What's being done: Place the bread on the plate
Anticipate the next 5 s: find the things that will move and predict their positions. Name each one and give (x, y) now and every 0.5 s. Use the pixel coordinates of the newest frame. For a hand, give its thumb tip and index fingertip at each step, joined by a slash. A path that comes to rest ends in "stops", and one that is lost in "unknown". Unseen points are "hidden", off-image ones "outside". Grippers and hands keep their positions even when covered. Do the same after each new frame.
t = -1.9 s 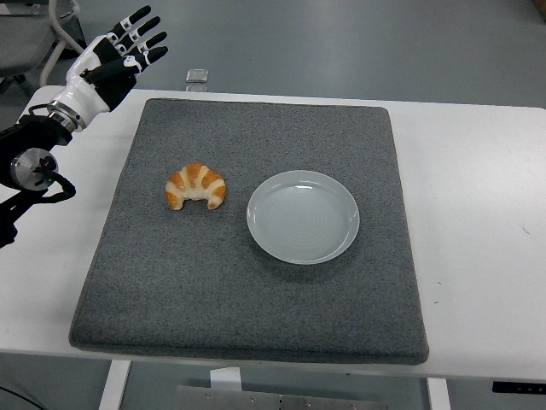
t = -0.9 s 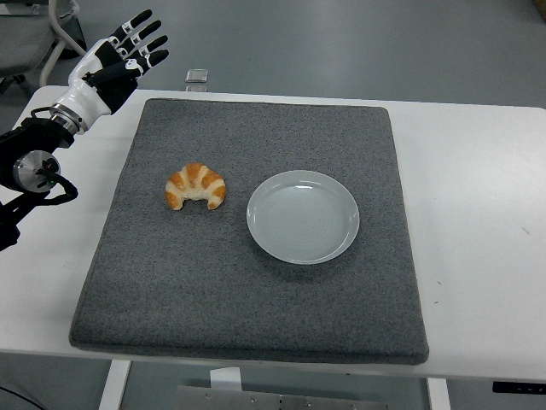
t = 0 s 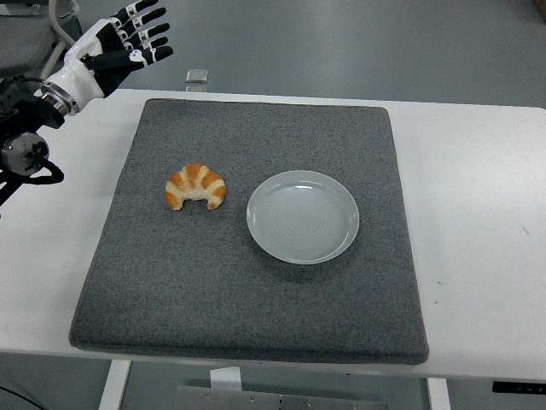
croissant bread: (195, 185) (195, 185) (195, 185) (195, 185) (195, 185) (197, 185) (197, 187) (196, 179) (165, 123) (143, 59) (141, 27)
black and white robot hand: (172, 50)/(158, 0) (180, 129)/(201, 67) (193, 165)/(226, 105) (196, 196)/(227, 137) (206, 203)/(228, 146) (210, 200)/(229, 158) (209, 198)/(224, 174) (207, 189)/(222, 168) (177, 135)/(193, 111) (157, 72)/(173, 46) (156, 41)/(173, 13)

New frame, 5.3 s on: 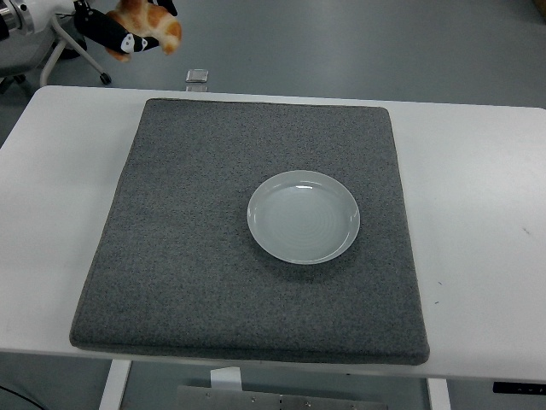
croissant bread: (143, 28) (274, 74) (307, 123) (303, 162) (294, 198) (294, 208) stops
black and white robot hand: (159, 43)/(177, 15) (288, 92)/(312, 68) (318, 138)/(343, 117) (313, 176)/(337, 157) (305, 212)/(326, 194) (304, 222)/(324, 203) (302, 215)/(322, 197) (300, 219)/(326, 192) (307, 194)/(336, 152) (310, 101)/(338, 67) (302, 3)/(328, 0)

